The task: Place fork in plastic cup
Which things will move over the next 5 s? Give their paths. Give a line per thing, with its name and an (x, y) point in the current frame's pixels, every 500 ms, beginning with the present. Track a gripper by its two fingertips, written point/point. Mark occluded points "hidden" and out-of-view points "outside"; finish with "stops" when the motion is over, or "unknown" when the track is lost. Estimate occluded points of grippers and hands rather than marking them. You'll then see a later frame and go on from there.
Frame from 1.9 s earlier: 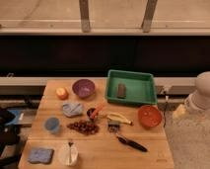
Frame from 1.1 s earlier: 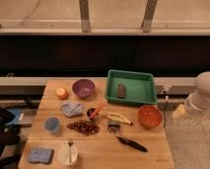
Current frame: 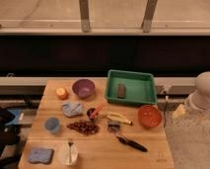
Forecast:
robot's right gripper: (176, 116)/(201, 117) (175, 116)/(200, 116) (155, 115)/(177, 109) (129, 116)/(148, 104) (118, 117)/(137, 103) (118, 116)/(137, 103) (105, 114)/(123, 100) (94, 114)/(110, 98) (82, 119)/(98, 101) (72, 126)/(87, 106) (67, 130)/(83, 108)

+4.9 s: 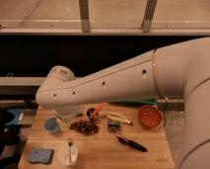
metal fork: (71, 153) (71, 153) (71, 153) (71, 153) (71, 153) (71, 153) (71, 153) (70, 153) (73, 148) (77, 136) (80, 122)
white paper cup: (68, 155) (68, 155) (68, 155) (68, 155) (68, 155) (68, 155) (68, 155) (68, 155) (69, 154) (73, 153) (69, 155)
robot's right gripper: (68, 129)/(83, 108) (67, 133)/(82, 112) (65, 137)/(80, 115) (64, 141)/(78, 120) (63, 146)/(78, 125) (64, 150)/(79, 130) (68, 148)/(77, 136) (72, 142)/(73, 141) (74, 137)/(75, 136) (78, 126)/(79, 125) (81, 111)/(82, 110)

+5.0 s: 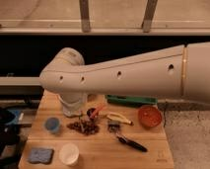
metal fork: (80, 122) (81, 111) (75, 106) (65, 106) (55, 107) (52, 108) (52, 111) (52, 114) (51, 118) (50, 122) (50, 124)
blue plastic cup: (52, 126) (52, 126) (52, 126) (52, 126) (52, 126) (52, 126) (52, 126) (52, 126) (52, 126) (51, 127) (49, 129)
robot's right gripper: (81, 111)/(82, 110) (82, 103)/(83, 102) (77, 98)/(78, 96) (68, 96)/(69, 95) (56, 96)/(57, 94) (52, 97)/(53, 96) (53, 98)/(53, 97) (54, 103)/(55, 101) (53, 105)/(53, 104) (52, 110)/(53, 109) (52, 114)/(53, 113)

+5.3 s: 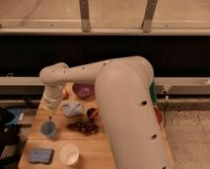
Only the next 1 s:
robot's right gripper: (52, 114)/(53, 113) (49, 119)/(57, 110) (48, 120)/(57, 110)

